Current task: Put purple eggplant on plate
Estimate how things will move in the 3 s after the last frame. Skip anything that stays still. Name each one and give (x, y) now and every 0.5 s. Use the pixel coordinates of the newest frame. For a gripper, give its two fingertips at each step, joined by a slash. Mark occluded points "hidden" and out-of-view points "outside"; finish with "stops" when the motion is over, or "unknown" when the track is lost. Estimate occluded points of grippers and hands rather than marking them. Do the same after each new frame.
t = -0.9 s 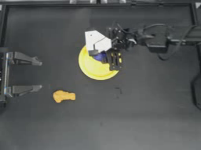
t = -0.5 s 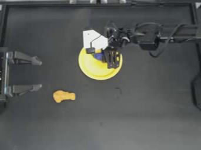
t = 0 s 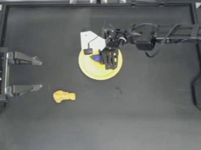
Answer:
right gripper: (99, 54)/(100, 62) (98, 50)/(100, 64) (97, 46)/(99, 62) (101, 46)/(103, 63) (111, 50)/(112, 68) (122, 56)/(122, 75) (131, 59)/(131, 78)

